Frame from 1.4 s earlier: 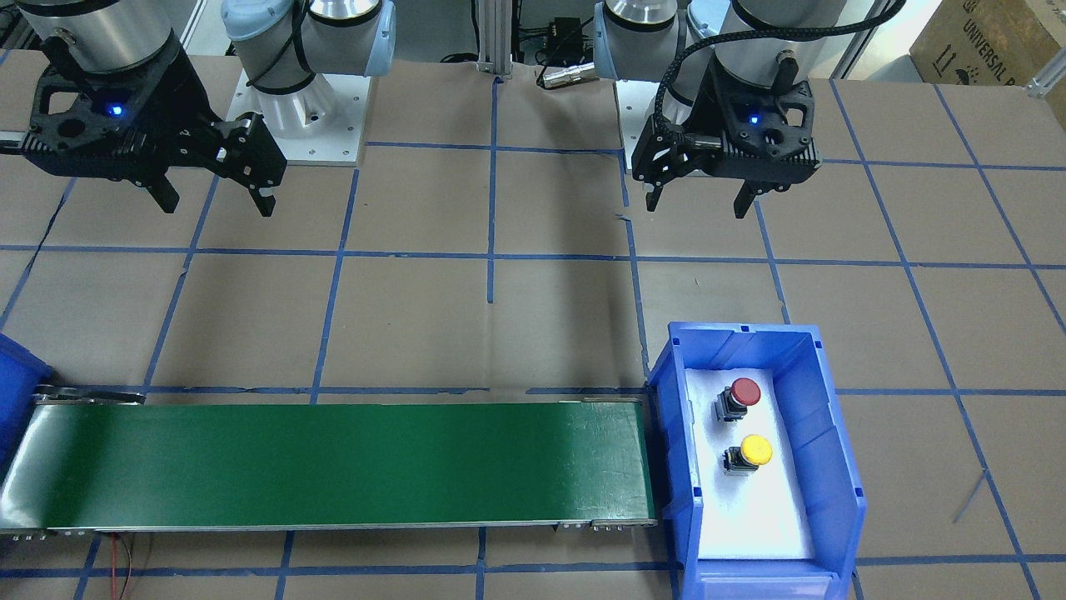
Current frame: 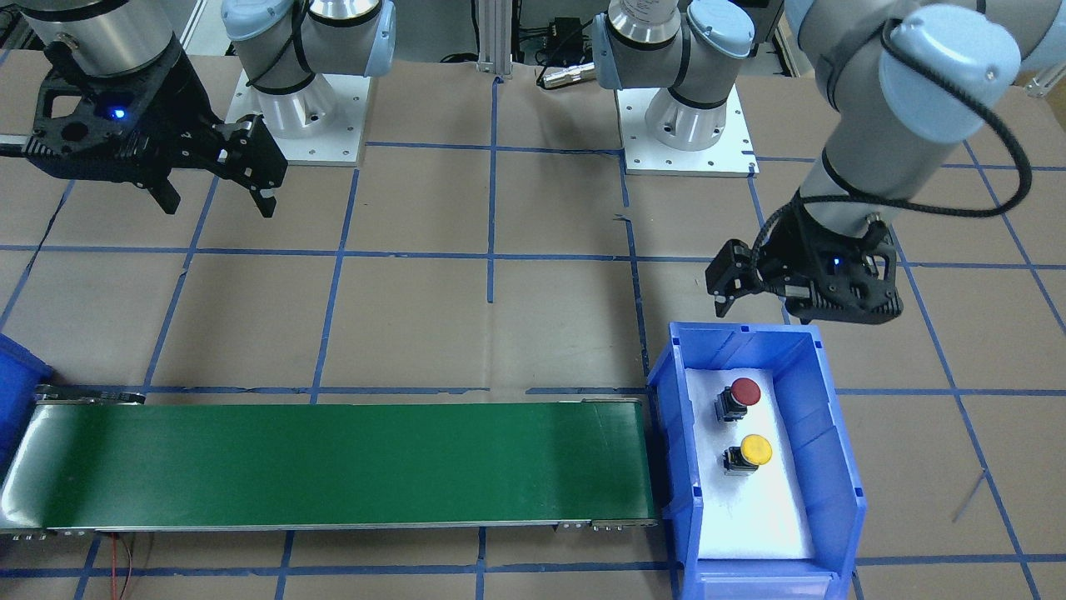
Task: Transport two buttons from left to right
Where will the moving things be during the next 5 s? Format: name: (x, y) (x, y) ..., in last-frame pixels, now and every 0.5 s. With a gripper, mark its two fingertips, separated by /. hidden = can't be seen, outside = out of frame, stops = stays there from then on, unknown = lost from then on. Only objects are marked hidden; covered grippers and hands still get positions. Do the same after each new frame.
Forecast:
red push button: (738, 400) (738, 400) (738, 400) (742, 399) (756, 393) (764, 391) (702, 420) (653, 436) (612, 446) (605, 445) (598, 443)
robot's left gripper: (798, 312)/(721, 306) (796, 375)/(727, 368) (779, 391)/(717, 384) (770, 393)/(719, 388) (763, 395)/(734, 392) (791, 377)/(759, 375) (739, 404)/(704, 404) (657, 425)/(623, 425) (637, 433)/(606, 432) (639, 436)/(601, 434) (666, 426)/(597, 423)

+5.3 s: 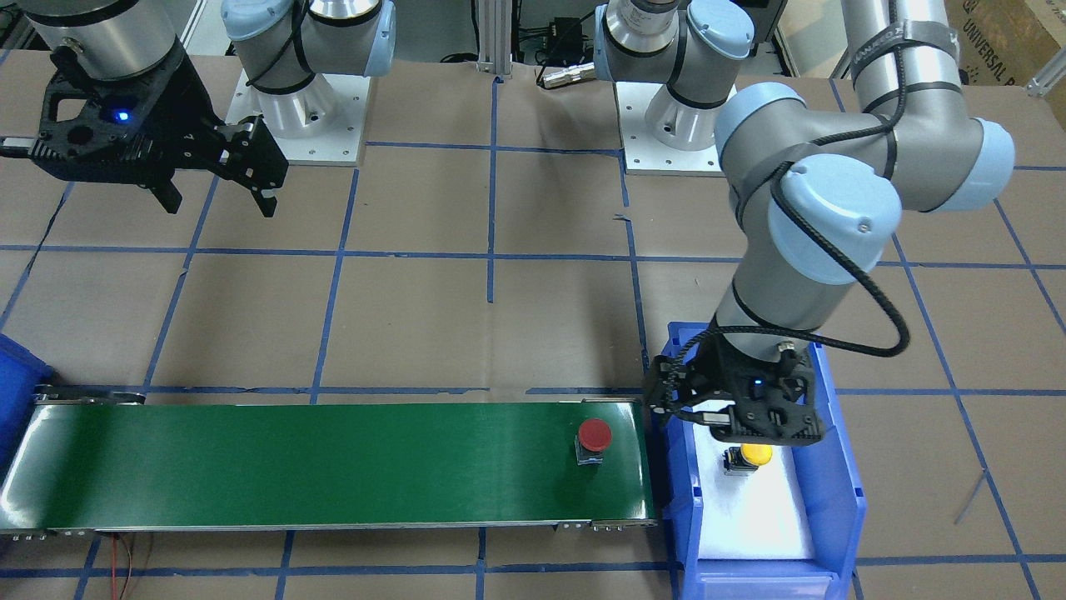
red push button: (593, 442) (581, 442) (569, 443) (558, 443) (547, 443) (536, 443) (525, 443) (514, 443) (503, 443) (492, 443) (481, 443)
yellow push button: (748, 453) (748, 453) (748, 453) (748, 453) (748, 453) (753, 455) (769, 438) (792, 402) (718, 400) (671, 418) (633, 439)
robot's left gripper: (735, 416)/(664, 413) (790, 406)/(728, 403) (791, 416)/(731, 414) (788, 438)/(729, 437) (779, 444)/(727, 443) (774, 450)/(743, 450) (800, 433)/(767, 433) (819, 392)/(784, 392) (739, 390)/(705, 391) (679, 408)/(646, 410) (654, 430)/(623, 432)

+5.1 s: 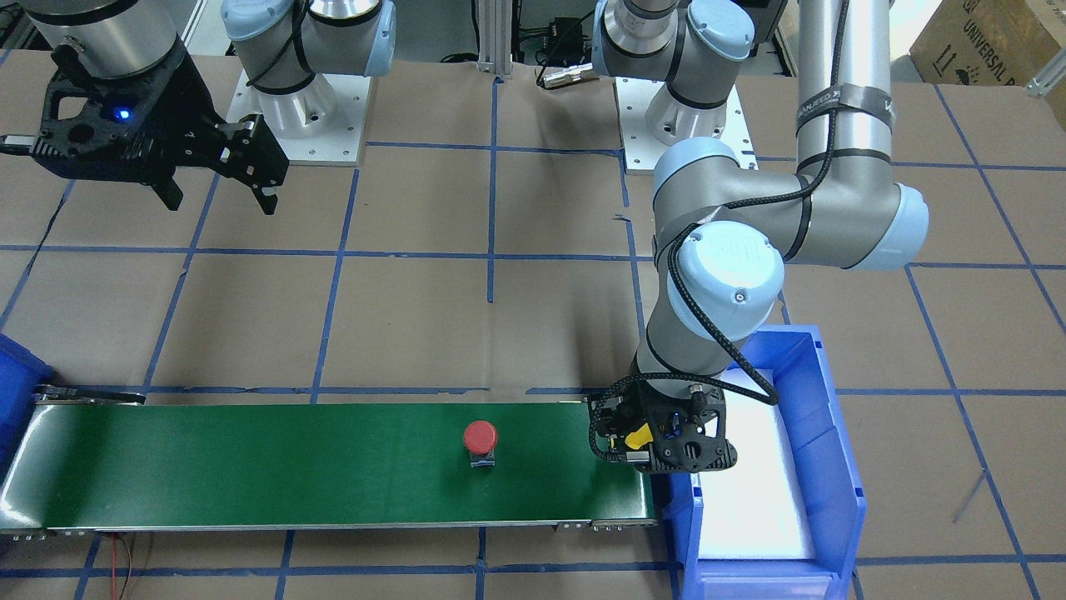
red push button: (480, 443) (469, 443) (459, 443) (448, 444) (437, 444) (425, 445) (413, 445) (403, 445) (393, 445) (383, 445) (372, 446)
yellow push button: (630, 442) (624, 445) (619, 449) (611, 452) (599, 452) (587, 452) (576, 452) (566, 452) (556, 452) (546, 452) (535, 452)
robot's left gripper: (654, 432)/(622, 434) (650, 441)/(619, 442) (648, 444)/(615, 445) (671, 434)/(603, 437) (694, 331)/(619, 331) (698, 235)/(621, 233) (708, 222)/(631, 222) (733, 183)/(652, 178) (730, 194)/(650, 191) stops

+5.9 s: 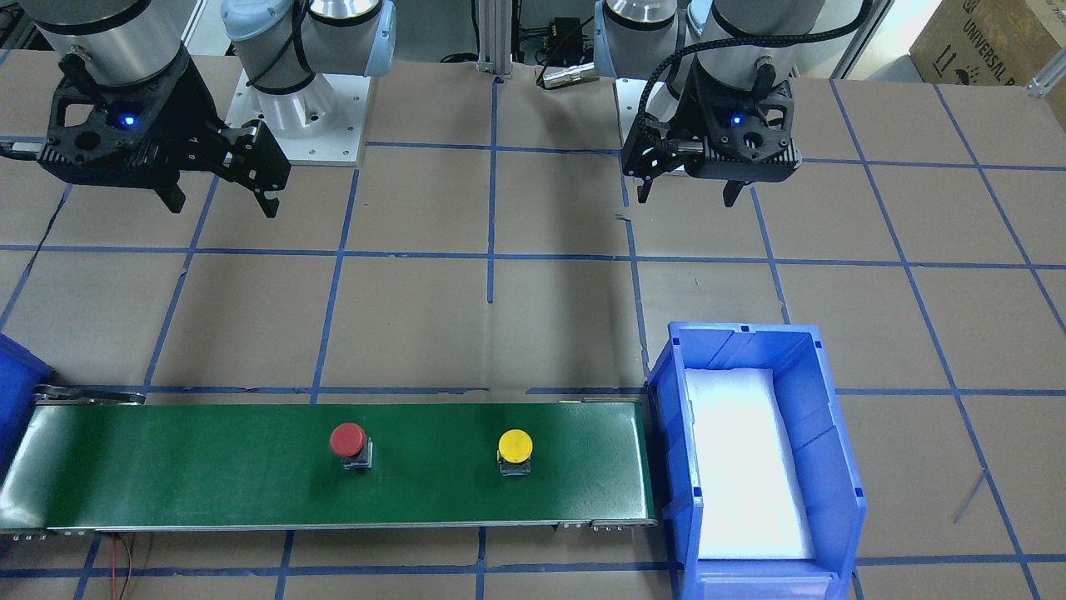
red push button: (351, 447) (340, 447) (328, 447) (317, 447) (304, 447) (293, 447) (281, 447) (269, 447) (257, 447) (246, 447) (234, 448)
yellow push button: (515, 452) (503, 452) (491, 452) (480, 452) (469, 452) (458, 452) (447, 453) (435, 453) (422, 453) (411, 453) (400, 453)
robot's right gripper: (271, 210)/(185, 206) (271, 210)/(185, 206) (274, 212)/(189, 208) (279, 212)/(195, 208) (278, 216)/(194, 213) (272, 240)/(187, 237) (270, 235)/(184, 230) (275, 228)/(191, 224) (274, 234)/(190, 229) (233, 281)/(150, 280) (154, 357)/(70, 359)

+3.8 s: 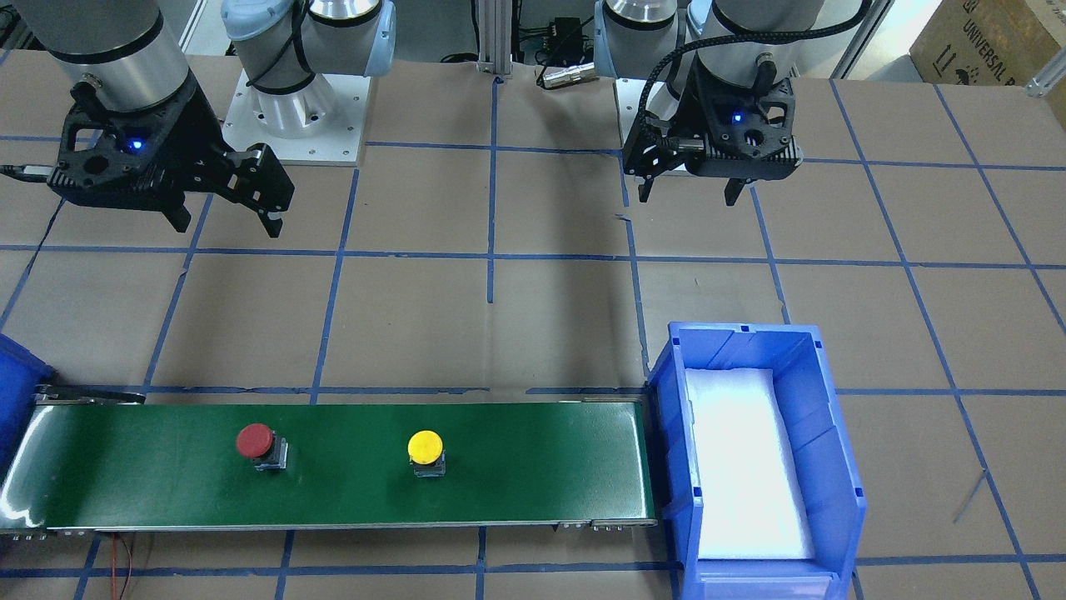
red push button: (261, 447) (250, 447) (238, 448) (227, 448) (214, 448) (201, 448) (188, 448) (175, 448) (160, 448) (123, 447) (86, 446)
yellow push button: (426, 453) (415, 453) (404, 453) (393, 453) (380, 454) (368, 455) (355, 455) (342, 455) (329, 455) (317, 455) (304, 455)
robot's right gripper: (275, 230)/(190, 225) (259, 261)/(177, 257) (181, 329)/(98, 331) (136, 418)/(53, 420) (166, 420)/(89, 427) (171, 417)/(94, 427) (176, 418)/(101, 429) (177, 423)/(102, 434) (189, 430)/(116, 441) (183, 442)/(120, 451) (163, 448)/(131, 452)

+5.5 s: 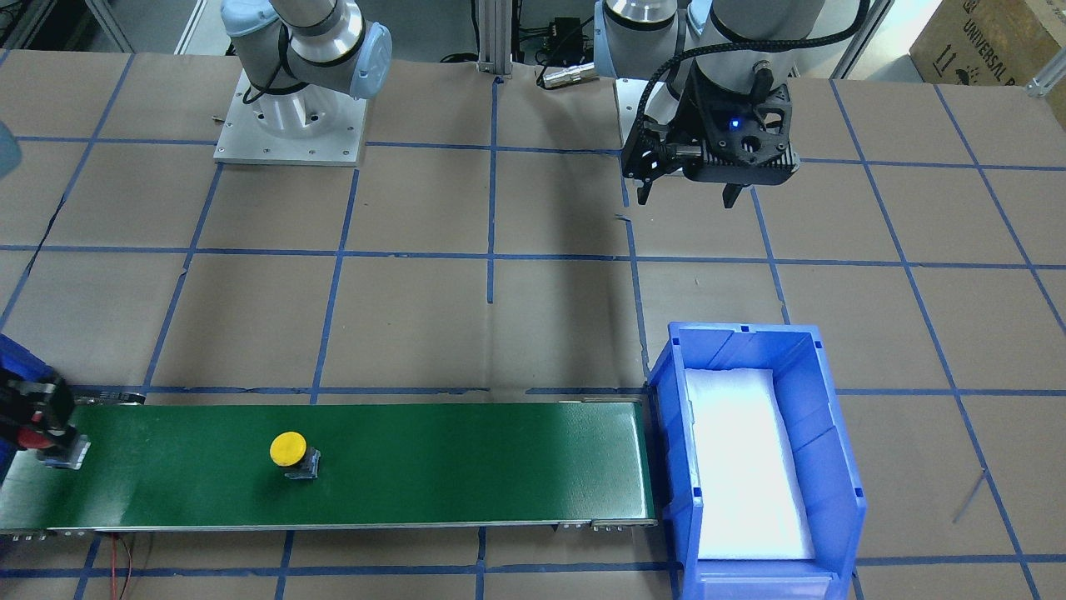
yellow push button: (293, 455) (283, 455) (272, 455) (262, 455) (248, 456) (234, 456) (222, 457) (209, 457) (197, 457) (185, 457) (173, 457)
robot's right gripper: (75, 442)/(40, 444) outside outside outside outside outside outside outside (136, 405)/(51, 407) (176, 421)/(96, 432) (178, 427)/(99, 438)

